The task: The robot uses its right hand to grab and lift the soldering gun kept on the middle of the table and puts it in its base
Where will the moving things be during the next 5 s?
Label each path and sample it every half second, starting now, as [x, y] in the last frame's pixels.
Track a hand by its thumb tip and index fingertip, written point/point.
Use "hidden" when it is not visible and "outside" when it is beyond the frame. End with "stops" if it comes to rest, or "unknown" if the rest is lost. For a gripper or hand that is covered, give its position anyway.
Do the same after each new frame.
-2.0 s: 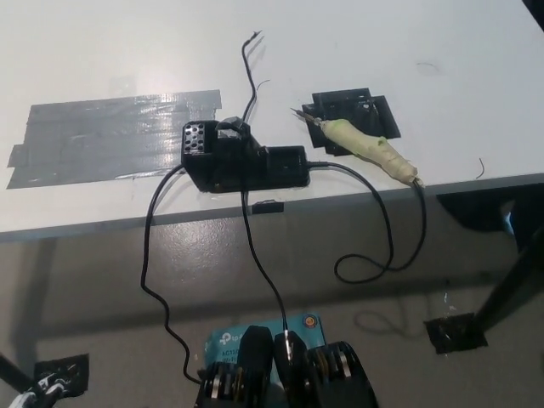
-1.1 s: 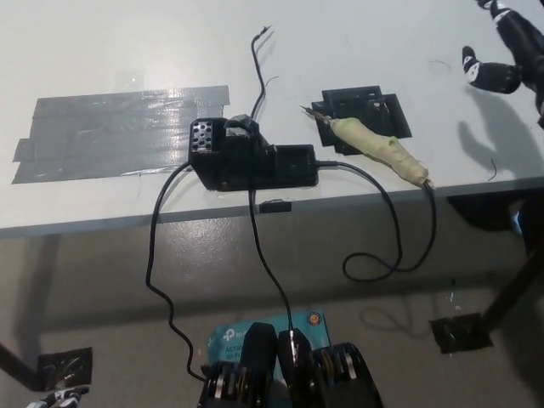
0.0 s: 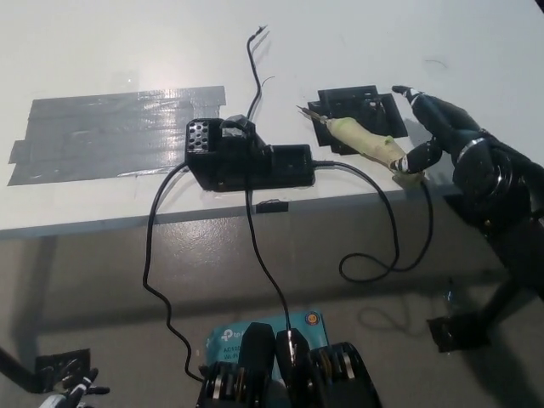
soldering iron with yellow-green taped handle: [375, 147] [375, 147] [375, 147] [375, 147] [369, 147] [371, 144] [375, 143] [377, 142] [378, 143] [429, 136] [441, 93]
right robot hand: [393, 167]/[394, 88] [383, 179]/[392, 111] [390, 173]/[385, 101] [377, 180]/[383, 124] [377, 178]/[397, 129] [383, 166]/[394, 114] [381, 169]/[392, 122] [382, 168]/[392, 128] [388, 170]/[394, 136] [443, 159]/[445, 127] [460, 116]/[459, 85]
left robot hand: [94, 371]/[109, 391] [97, 361]/[118, 388] [88, 354]/[119, 382] [94, 354]/[125, 383] [110, 351]/[139, 378] [122, 345]/[149, 368] [133, 346]/[159, 369] [141, 347]/[166, 372] [143, 350]/[166, 376] [140, 354]/[161, 380] [136, 356]/[155, 383]

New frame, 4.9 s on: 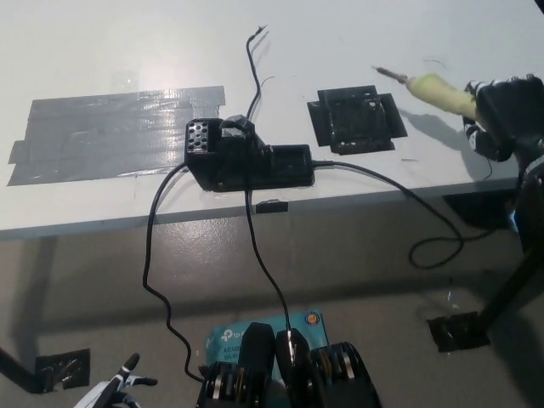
soldering iron with yellow-green taped handle: [449, 98] [408, 76] [370, 62] [332, 105] [332, 116] [336, 99] [345, 100] [352, 111] [357, 91] [354, 97] [340, 103]
right robot hand: [467, 121]/[468, 90] [434, 95]/[427, 66] [400, 80]/[388, 48] [375, 118]/[344, 88] [371, 126]/[337, 88] [376, 111]/[345, 78] [384, 111]/[354, 82] [389, 118]/[360, 89] [392, 98]/[369, 73] [395, 92]/[372, 66] [380, 97]/[355, 74]
left robot hand: [137, 355]/[156, 382] [131, 358]/[150, 388] [130, 353]/[150, 383] [131, 354]/[150, 382] [131, 354]/[150, 382] [131, 358]/[150, 388] [130, 359]/[150, 391] [132, 360]/[150, 389] [130, 364]/[150, 394] stops

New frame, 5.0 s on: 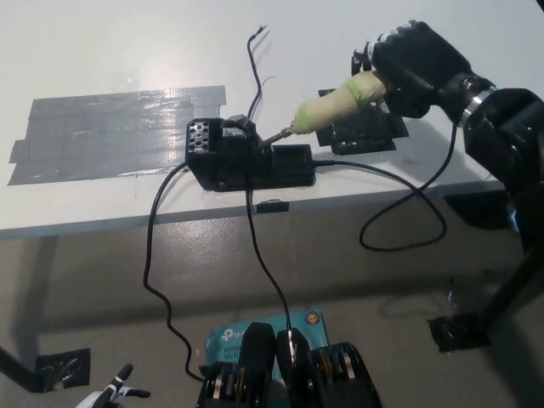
soldering iron with yellow-green taped handle: [340, 103] [334, 87] [333, 60] [327, 53] [332, 69] [329, 79] [323, 88] [300, 101] [287, 109] [280, 110] [286, 105]
right robot hand: [380, 97]/[355, 74] [372, 77]/[348, 53] [375, 52]/[352, 26] [370, 46]/[348, 18] [371, 64]/[350, 36] [368, 74]/[347, 46] [363, 84]/[343, 57] [339, 99]/[319, 72] [329, 110]/[311, 82] [317, 115]/[302, 86] [303, 121]/[270, 80]
left robot hand: [130, 365]/[150, 395] [131, 366]/[151, 397] [132, 368]/[151, 396] [133, 367]/[151, 397] [134, 366]/[153, 394] [136, 364]/[154, 392] [137, 364]/[156, 393] [140, 365]/[159, 393] [149, 365]/[167, 393] [156, 361]/[173, 389] [156, 361]/[173, 387]

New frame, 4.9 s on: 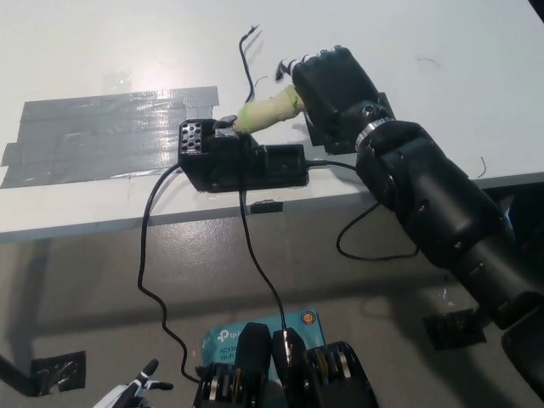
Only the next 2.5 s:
right robot hand: [307, 115]/[278, 79] [288, 146]/[238, 85] [275, 157]/[225, 91] [276, 149]/[221, 71] [383, 185]/[337, 96] [520, 272]/[506, 189]
left robot hand: [156, 361]/[173, 387] [156, 362]/[173, 390] [152, 367]/[169, 397] [147, 376]/[162, 403] [140, 386]/[153, 406] [137, 389]/[151, 406]

